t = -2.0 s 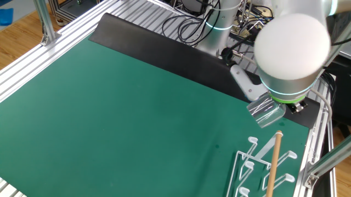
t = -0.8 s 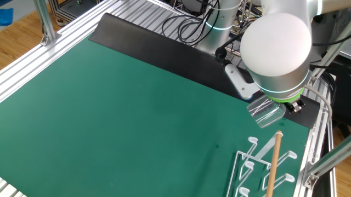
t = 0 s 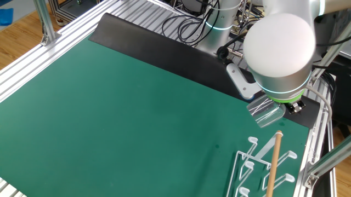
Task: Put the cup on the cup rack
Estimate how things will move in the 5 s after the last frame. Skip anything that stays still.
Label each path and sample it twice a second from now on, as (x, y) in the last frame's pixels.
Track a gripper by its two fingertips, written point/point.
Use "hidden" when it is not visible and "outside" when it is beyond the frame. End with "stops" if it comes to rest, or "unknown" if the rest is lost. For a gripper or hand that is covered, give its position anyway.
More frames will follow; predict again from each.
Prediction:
clear stemmed glass: (269, 108) (270, 109) (270, 109) (270, 110) (270, 110) (270, 110) (271, 112) (270, 117) (268, 124) (267, 130) (266, 132)
gripper: (289, 99)/(287, 97) (289, 99)/(287, 97) (289, 99)/(287, 97) (289, 99)/(287, 97) (289, 100)/(287, 97) (289, 100)/(287, 97) (290, 101)/(288, 99) (291, 106)/(289, 104) (291, 109)/(289, 106) (290, 114)/(288, 112) (288, 117)/(286, 115)

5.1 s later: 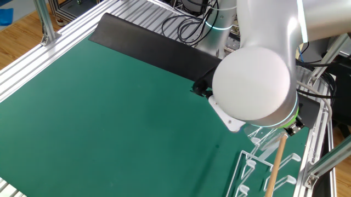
clear stemmed glass: (265, 132) (265, 138) (264, 141) (263, 142) (262, 142) (260, 144) (257, 144) (252, 144) (247, 144) stops
gripper: (288, 117)/(286, 115) (285, 121)/(283, 118) (285, 122)/(282, 119) (285, 123)/(282, 121) (284, 124)/(282, 121) (287, 129)/(278, 119) (284, 133)/(273, 121) (285, 130)/(270, 113) (280, 128)/(269, 116) (269, 128)/(258, 116) (264, 124)/(254, 113)

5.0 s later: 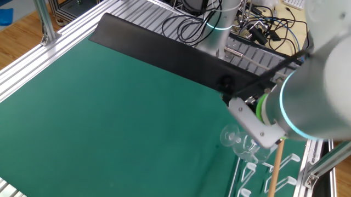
gripper: (259, 127)/(248, 116) (252, 126)/(240, 113) (245, 125)/(229, 109) (240, 121)/(224, 105) (232, 121)/(216, 106) (228, 122)/(212, 107) (219, 121)/(204, 107) (217, 121)/(201, 107) stops

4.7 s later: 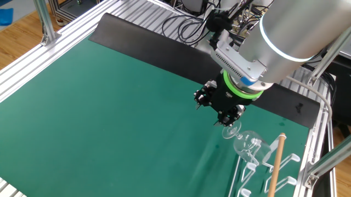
gripper: (216, 122)/(200, 108) (216, 122)/(200, 108) (216, 122)/(200, 108) (215, 121)/(200, 109) (215, 121)/(201, 109) (215, 121)/(201, 109) (215, 121)/(201, 109) (215, 121)/(201, 109) (213, 120)/(202, 111) (212, 120)/(201, 111) (208, 123)/(196, 115)

